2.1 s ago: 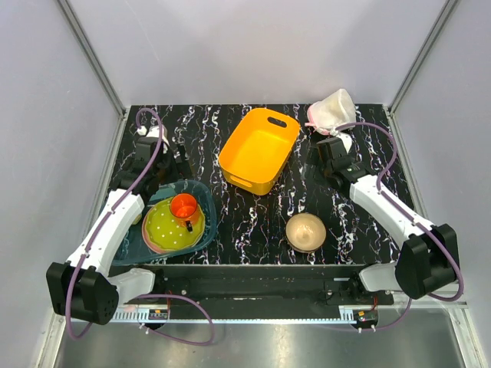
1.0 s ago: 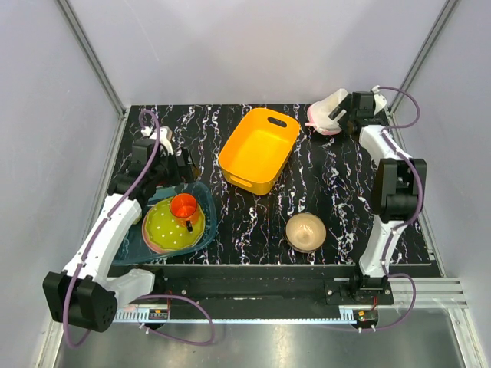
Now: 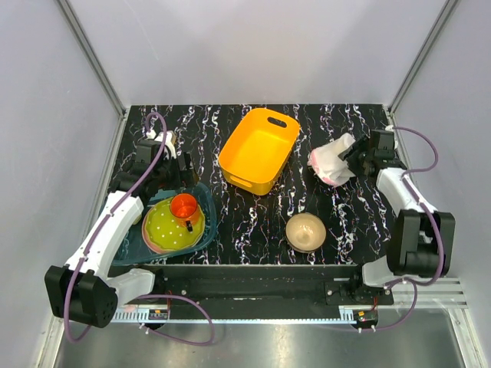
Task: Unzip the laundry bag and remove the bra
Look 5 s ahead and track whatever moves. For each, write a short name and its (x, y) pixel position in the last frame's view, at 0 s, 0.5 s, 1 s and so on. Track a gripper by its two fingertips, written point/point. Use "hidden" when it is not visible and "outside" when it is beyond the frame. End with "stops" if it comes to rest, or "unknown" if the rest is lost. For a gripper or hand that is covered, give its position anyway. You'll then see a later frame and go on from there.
white mesh laundry bag with pink zipper: (333, 160) (332, 163) (338, 163) (329, 162) (300, 163) (295, 173) (300, 173) (310, 178) (306, 183) (313, 182) (313, 185)
robot's left gripper: (173, 181)/(198, 179) (176, 182)/(201, 180) (178, 182)/(202, 180) (179, 182)/(203, 179) (205, 167)/(227, 169) (238, 171)/(258, 180) (268, 166)/(286, 183) (295, 168)/(295, 168) (288, 172)/(301, 188) (291, 167)/(306, 185) (303, 172)/(303, 172)
robot's right gripper: (340, 156)/(350, 166) (318, 176)/(334, 181) (310, 182)/(328, 180) (326, 173)/(326, 173) (297, 158)/(297, 158) (289, 160)/(289, 160) (293, 164)/(293, 164) (305, 163)/(305, 163) (309, 166)/(309, 166) (312, 166)/(312, 166) (306, 158)/(322, 174)

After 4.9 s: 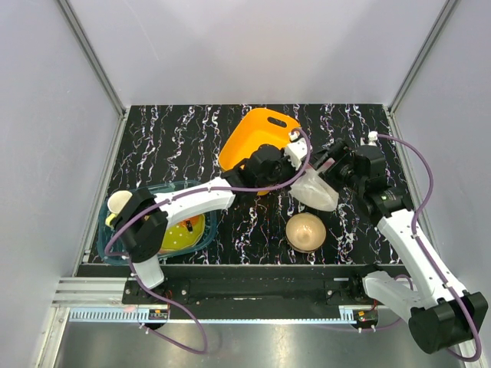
white mesh laundry bag with pink zipper: (315, 186) (308, 181) (308, 178) (312, 173) (314, 175) (315, 175) (314, 173) (314, 174) (315, 179) (310, 184) (303, 188)
robot's left gripper: (305, 171)/(305, 171) (292, 169)/(292, 169) (294, 166)/(294, 166) (296, 166)/(296, 166) (283, 168)/(292, 190) (292, 186)/(297, 207) (298, 180)/(303, 194) (298, 177)/(305, 195) (303, 183)/(303, 183) (305, 168)/(305, 168) (296, 177)/(296, 177)
robot's right gripper: (307, 158)/(320, 172) (348, 136)/(363, 155) (326, 153)/(327, 171) (328, 156)/(328, 156) (325, 155)/(325, 155) (323, 154)/(323, 154) (324, 152)/(324, 152) (323, 153)/(323, 153) (323, 154)/(323, 154) (345, 141)/(354, 152) (344, 165)/(346, 167)

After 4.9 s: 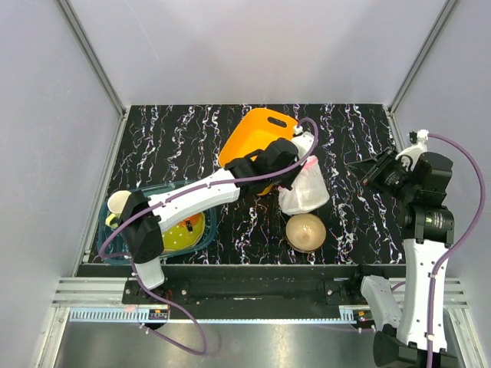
white mesh laundry bag with pink zipper: (304, 188) (299, 190) (298, 191) (298, 192) (298, 192) (289, 189) stops
robot's left gripper: (296, 175)/(296, 175) (294, 180)/(294, 180) (295, 182)/(295, 182) (295, 182)/(295, 182) (294, 183)/(294, 183) (280, 177)/(280, 177) stops
robot's right gripper: (347, 165)/(349, 167) (308, 172)/(311, 175) (301, 171)/(304, 174) (298, 173)/(302, 176) (301, 177)/(301, 177) (314, 173)/(317, 176) (299, 171)/(305, 173) (290, 168)/(295, 170) (286, 171)/(291, 173) (291, 174)/(291, 175) (295, 175)/(295, 175)

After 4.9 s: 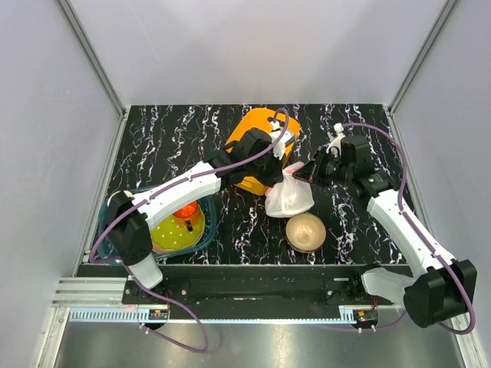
white mesh laundry bag with pink zipper: (289, 191) (289, 193) (296, 192) (313, 193) (318, 192) (311, 191) (311, 192) (309, 192) (324, 182) (339, 178) (338, 192)
robot's left gripper: (282, 179)/(282, 179) (281, 181)/(281, 181) (285, 183)/(285, 183) (286, 166)/(303, 183) (290, 178)/(302, 199) (300, 158)/(309, 181) (313, 170)/(319, 190) (307, 181)/(307, 181) (296, 167)/(303, 187) (312, 156)/(321, 183) (317, 163)/(324, 189)
robot's right gripper: (295, 175)/(295, 175) (300, 175)/(300, 175) (320, 180)/(320, 180) (328, 177)/(328, 177) (324, 178)/(324, 178) (322, 178)/(322, 178) (321, 178)/(321, 178) (331, 175)/(331, 175) (339, 165)/(339, 165) (344, 168)/(344, 168) (343, 170)/(343, 170)

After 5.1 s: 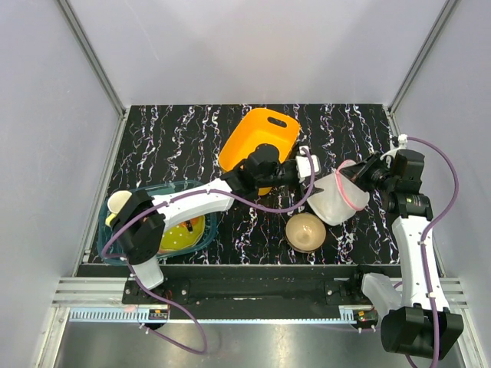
white mesh laundry bag with pink zipper: (338, 195) (336, 197) (333, 198) (332, 198) (332, 198) (332, 198) (331, 198) (317, 186) (325, 178) (340, 193) (340, 195)
robot's left gripper: (317, 162)/(324, 189) (319, 156)/(323, 186) (326, 155)/(326, 181) (324, 158)/(329, 167) (317, 178)/(330, 175) (323, 183)/(336, 179) (334, 191)/(338, 189) (308, 175)/(308, 175) (312, 149)/(316, 147) (303, 172)/(321, 170) (322, 183)/(341, 178)
robot's right gripper: (342, 170)/(342, 170) (335, 187)/(335, 187) (335, 190)/(335, 190) (335, 190)/(335, 190) (335, 191)/(335, 191) (335, 191)/(335, 191) (335, 193)/(335, 193) (341, 191)/(341, 191) (352, 187)/(352, 187) (346, 195)/(346, 195) (346, 192)/(346, 192)

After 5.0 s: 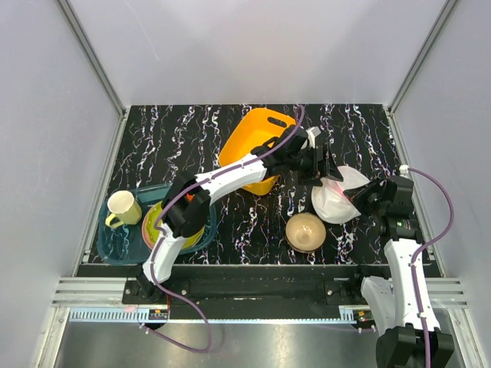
white mesh laundry bag with pink zipper: (340, 195) (339, 195) (319, 185) (319, 187) (320, 191) (317, 192) (313, 194) (311, 191) (309, 188) (310, 193) (311, 193)
robot's left gripper: (322, 184)/(341, 178) (334, 184)/(336, 183) (305, 172)/(305, 172) (308, 181)/(308, 181) (307, 187)/(307, 187) (307, 183)/(307, 183) (306, 183)/(306, 183) (305, 182)/(305, 182) (288, 170)/(299, 167) (290, 164)/(301, 162) (298, 183)/(309, 183)
robot's right gripper: (346, 192)/(346, 192) (346, 192)/(346, 192) (347, 198)/(347, 198) (348, 195)/(350, 197) (341, 170)/(352, 180) (314, 158)/(324, 168) (317, 169)/(317, 169) (324, 162)/(324, 162) (323, 159)/(323, 159) (331, 184)/(331, 184) (327, 183)/(350, 194)

